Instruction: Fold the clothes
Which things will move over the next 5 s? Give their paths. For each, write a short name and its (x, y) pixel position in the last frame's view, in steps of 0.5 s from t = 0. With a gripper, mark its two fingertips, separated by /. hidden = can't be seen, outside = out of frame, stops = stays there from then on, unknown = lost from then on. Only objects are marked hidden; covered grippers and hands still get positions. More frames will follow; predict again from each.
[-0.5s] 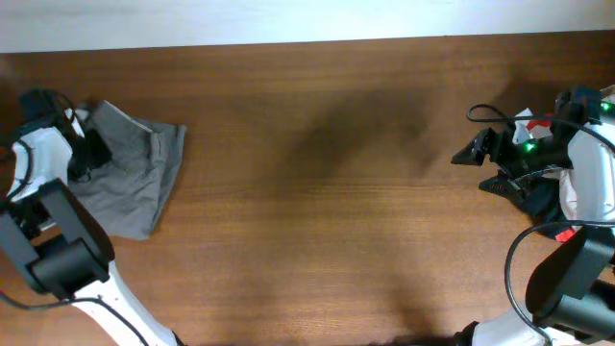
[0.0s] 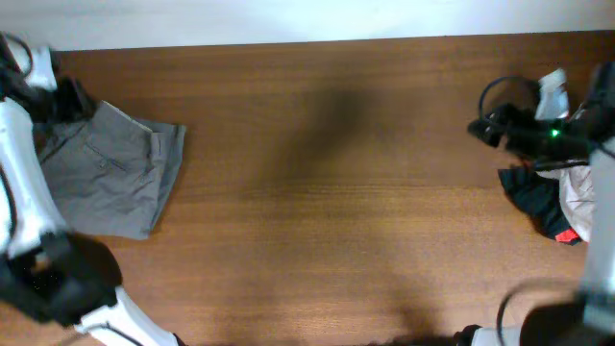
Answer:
robot's left gripper: (76, 116)/(98, 107) (163, 99)/(221, 118) (185, 99)/(246, 125) (184, 99)/(245, 125) (184, 100)/(245, 125) (184, 100)/(245, 125) (184, 100)/(245, 125) (178, 78)/(241, 103) (192, 134)/(247, 156) (195, 213)/(245, 231) (196, 220)/(245, 236)
robot's right gripper: (469, 129)/(504, 146) (501, 143)/(563, 137) (501, 148)/(564, 141) (475, 173)/(545, 158) (450, 229)/(506, 226) (426, 239)/(473, 233) stops

